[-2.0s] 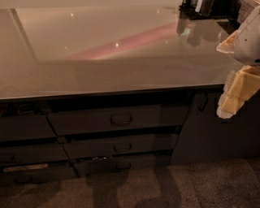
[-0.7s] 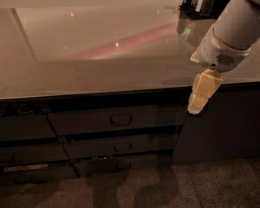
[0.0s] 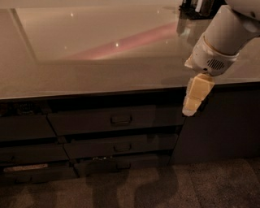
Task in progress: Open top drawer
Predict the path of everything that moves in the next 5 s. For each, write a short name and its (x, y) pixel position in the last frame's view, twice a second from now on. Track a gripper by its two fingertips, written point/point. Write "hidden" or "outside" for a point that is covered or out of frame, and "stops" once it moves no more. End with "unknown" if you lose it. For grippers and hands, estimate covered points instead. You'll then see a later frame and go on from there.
robot gripper: (187, 114)/(186, 65) (180, 120)/(177, 71) (175, 123)/(172, 74) (175, 122)/(168, 77) (173, 122)/(165, 78) (168, 129)/(161, 87) (163, 136)/(156, 98) (163, 137)/(156, 98) (162, 139)/(154, 97) (162, 144)/(154, 96) (162, 145)/(154, 97)

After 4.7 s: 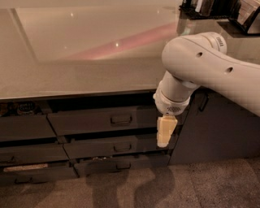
robot gripper: (162, 145)/(154, 96) (163, 145)/(153, 97) (162, 146)/(151, 98) (162, 146)/(150, 99) (161, 147)/(148, 102) (161, 147)/(150, 105) (162, 148)/(152, 107) (163, 149)/(154, 109) (161, 151)/(156, 109) stops

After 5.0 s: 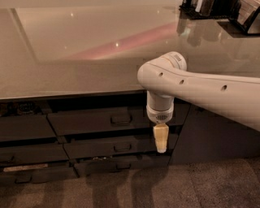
robot gripper: (162, 151)/(156, 110) (161, 148)/(153, 108) (163, 146)/(154, 107) (165, 144)/(156, 106) (165, 144)/(158, 105) (164, 143)/(158, 104) (165, 140)/(160, 101) (166, 137)/(161, 99) (166, 138)/(162, 102) (164, 130)/(162, 104) (162, 121)/(161, 107)

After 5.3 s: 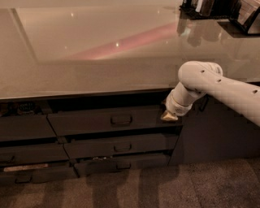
dark gray drawer: (119, 115) (119, 115) (119, 115) (119, 116) (119, 117) (119, 118) (119, 121) stops

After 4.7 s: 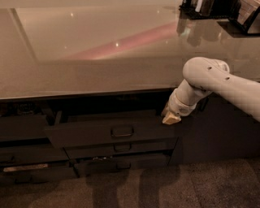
dark gray drawer: (119, 123) (119, 124) (120, 125) (120, 125) (120, 126) (120, 127) (120, 128) (120, 128) (120, 129) (120, 131) (121, 132)
green snack bag: hidden (121, 93) (121, 93) (121, 95) (121, 95) (121, 96) (121, 97) (122, 97) (122, 99) (122, 100) (122, 101)
robot gripper: (164, 121)/(162, 115) (164, 122)/(162, 116) (164, 124)/(162, 118) (164, 125)/(163, 119) (165, 127)/(163, 121) (165, 128)/(163, 122) (165, 130)/(164, 123) (165, 130)/(164, 124) (166, 132)/(164, 126) (167, 134)/(165, 128) (167, 135)/(165, 129)

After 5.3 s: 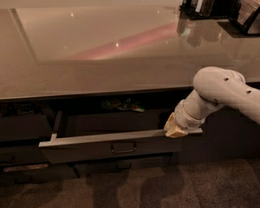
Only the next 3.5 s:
dark gray drawer: (121, 132) (121, 133) (121, 134) (121, 137) (122, 144) (123, 152) (123, 159) (124, 164)
green snack bag: (123, 102) (123, 103) (123, 104) (123, 107) (124, 116) (125, 124) (126, 132) (127, 138)
robot gripper: (167, 135)/(165, 130) (167, 136)/(165, 131) (167, 136)/(165, 133) (168, 139)/(166, 136) (168, 147)/(166, 144) (170, 159)/(168, 156) (172, 174)/(169, 170) (172, 186)/(169, 182)

